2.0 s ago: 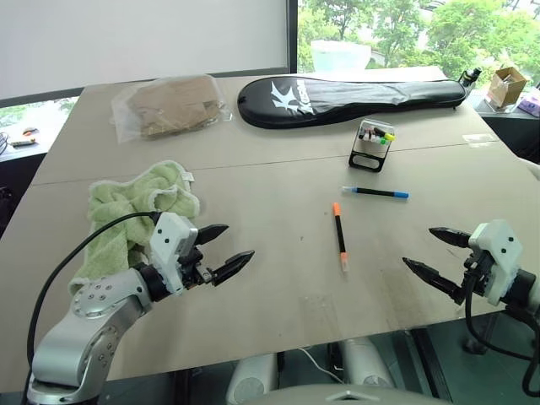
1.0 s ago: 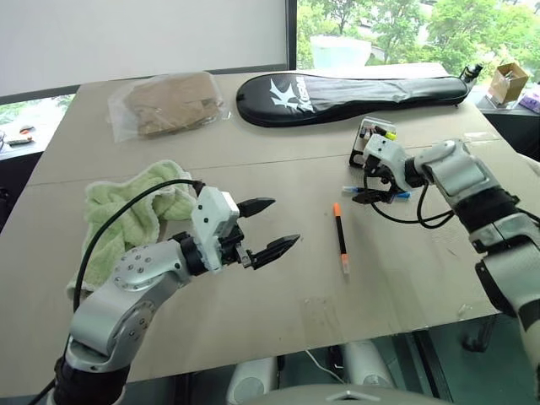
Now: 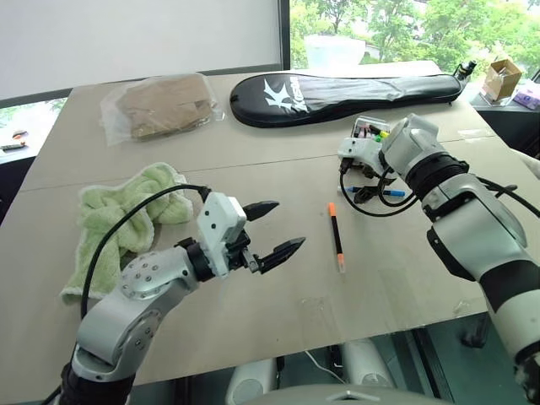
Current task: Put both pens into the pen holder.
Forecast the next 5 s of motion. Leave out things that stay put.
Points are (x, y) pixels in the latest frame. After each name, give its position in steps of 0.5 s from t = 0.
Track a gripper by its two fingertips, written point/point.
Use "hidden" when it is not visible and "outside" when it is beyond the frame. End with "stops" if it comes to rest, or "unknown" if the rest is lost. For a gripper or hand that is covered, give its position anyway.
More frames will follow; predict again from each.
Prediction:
blue-capped black pen: (371, 192) (368, 189) (344, 158) (365, 83) (379, 103) (373, 133) (371, 143) (371, 143) (362, 143) stops
orange-capped black pen: (339, 237) (339, 237) (339, 237) (339, 237) (339, 237) (339, 237) (339, 237) (339, 237) (333, 235) (350, 232) (364, 108)
left gripper: (280, 203)/(306, 238) (277, 205)/(305, 238) (272, 199)/(301, 230) (272, 174)/(301, 203) (269, 171)/(298, 200) (266, 172)/(296, 200) (267, 175)/(295, 204) (269, 186)/(294, 219) (262, 204)/(285, 238) (262, 205)/(286, 238) (263, 195)/(288, 227)
right gripper: (364, 179)/(354, 202) (359, 179)/(352, 191) (336, 148)/(333, 152) (368, 67)/(363, 71) (383, 85)/(374, 91) (385, 96)/(360, 113) (383, 130)/(347, 150) (354, 219)/(328, 230) (331, 217)/(325, 219) (337, 219)/(332, 226) (364, 82)/(355, 84)

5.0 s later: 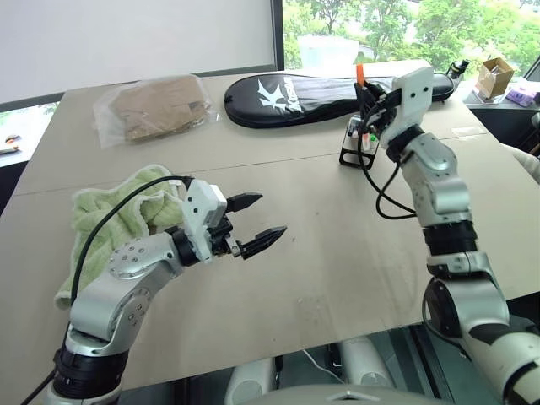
orange-capped black pen: (364, 108) (348, 123) (387, 232) (388, 234) (390, 231) (358, 140) (370, 96) (369, 98) (363, 121) (363, 132) (367, 143)
left gripper: (263, 195)/(288, 227) (262, 193)/(288, 224) (262, 196)/(288, 228) (267, 205)/(291, 239) (271, 213)/(292, 251) (266, 219)/(289, 254) (263, 203)/(287, 238) (261, 196)/(286, 229) (263, 194)/(288, 228) (264, 192)/(290, 226) (265, 190)/(290, 224)
right gripper: (364, 82)/(355, 84) (348, 100)/(340, 104) (366, 216)/(362, 221) (371, 215)/(359, 235) (369, 214)/(364, 222) (349, 116)/(344, 121) (375, 74)/(367, 76) (374, 73)/(365, 77) (362, 94)/(352, 101) (370, 102)/(352, 116) (387, 111)/(353, 135)

